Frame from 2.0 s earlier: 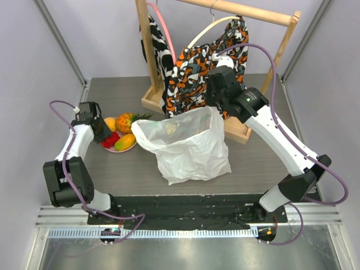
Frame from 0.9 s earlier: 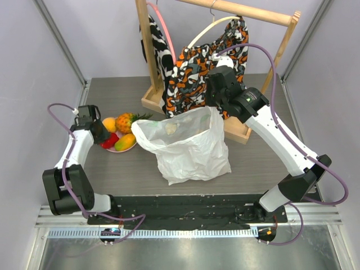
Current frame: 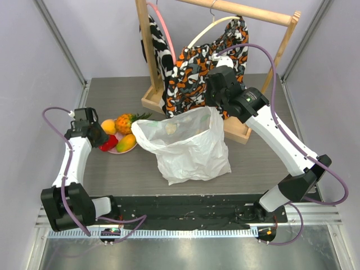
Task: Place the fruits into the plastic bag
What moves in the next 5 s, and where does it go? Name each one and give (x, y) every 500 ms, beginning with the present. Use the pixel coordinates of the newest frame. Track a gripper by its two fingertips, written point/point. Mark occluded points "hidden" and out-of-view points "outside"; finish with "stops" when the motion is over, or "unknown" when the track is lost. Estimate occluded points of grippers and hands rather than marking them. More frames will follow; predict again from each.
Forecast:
red bell pepper: (108, 143) (106, 139) (103, 128) (109, 111) (128, 101) (149, 103) (164, 117) (179, 132) hidden hidden hidden
robot's left gripper: (103, 142)/(106, 140) (101, 138)/(104, 136) (98, 129)/(101, 127) (99, 113)/(102, 110) (115, 99)/(118, 97) (140, 101)/(143, 99) (153, 115)/(156, 114) (175, 132)/(178, 133) (190, 146)/(192, 147) (192, 163)/(194, 164) (185, 160)/(199, 166)

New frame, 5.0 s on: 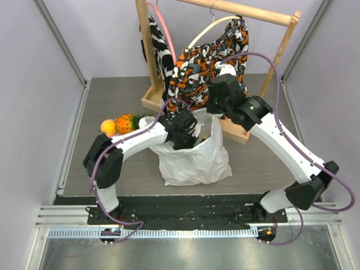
robot's left gripper: (185, 159)/(200, 165) (186, 147)/(202, 153) (175, 127)/(193, 132) (157, 90)/(175, 89) (108, 97)/(125, 85) (94, 118)/(110, 104) (92, 126)/(108, 114) (97, 130)/(112, 118) (99, 135)/(113, 124) (101, 137)/(114, 127) (103, 136)/(114, 127)
robot's right gripper: (209, 104)/(209, 104) (209, 104)/(209, 104) (209, 103)/(209, 103) (211, 102)/(211, 102) (211, 102)/(211, 102) (213, 102)/(213, 102) (216, 100)/(216, 100) stops

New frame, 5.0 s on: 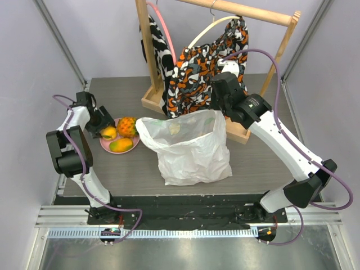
orange: (109, 133) (106, 128) (104, 118) (105, 100) (139, 99) (171, 109) (179, 129) hidden hidden hidden hidden
robot's left gripper: (103, 136)/(114, 127) (100, 130)/(111, 121) (96, 125)/(108, 115) (96, 106)/(109, 95) (134, 90)/(149, 83) (164, 109)/(179, 105) (173, 126)/(188, 126) (186, 144)/(199, 147) (194, 157)/(206, 163) (201, 160)/(213, 166) (193, 163)/(208, 171)

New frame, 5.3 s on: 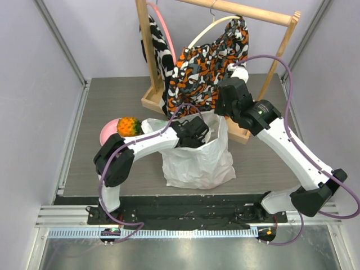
robot's left gripper: (192, 163)/(208, 171) (192, 150)/(209, 157) (184, 130)/(201, 133) (179, 108)/(195, 111) (128, 91)/(146, 88) (105, 109)/(122, 98) (103, 139)/(121, 130) (107, 149)/(124, 141) stops

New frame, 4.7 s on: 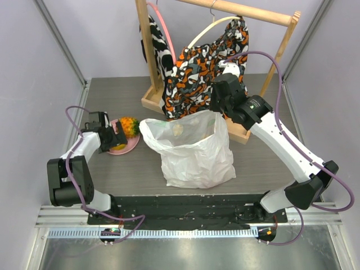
mango: (116, 143) (115, 144) (113, 143) (111, 143) (108, 143) (107, 129) (117, 111) (146, 109) (173, 119) hidden hidden
robot's left gripper: (109, 150)/(126, 143) (107, 150)/(124, 142) (107, 149)/(120, 143) (106, 150)/(119, 144) (103, 150)/(116, 144) (100, 138)/(114, 132) (114, 119)/(129, 116) (146, 111)/(160, 111) (173, 131)/(185, 133) (187, 150)/(197, 156) (198, 166)/(208, 171)

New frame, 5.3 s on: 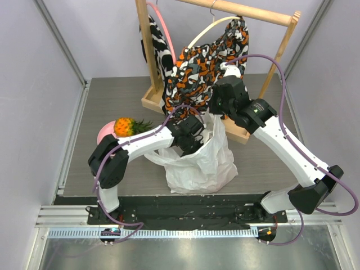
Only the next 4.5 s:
robot's left gripper: (195, 167)/(208, 174) (191, 163)/(206, 171) (181, 146)/(198, 150) (166, 120)/(183, 118) (123, 110)/(139, 97) (128, 140)/(136, 122) (136, 139)/(142, 121) (140, 133)/(146, 116) (140, 128)/(144, 118) (138, 128)/(139, 125)
robot's right gripper: (211, 103)/(211, 103) (211, 103)/(211, 103) (211, 103)/(211, 103) (211, 103)/(211, 103) (212, 103)/(212, 103) (213, 101)/(213, 101) (213, 99)/(213, 99) (216, 96)/(216, 96) stops

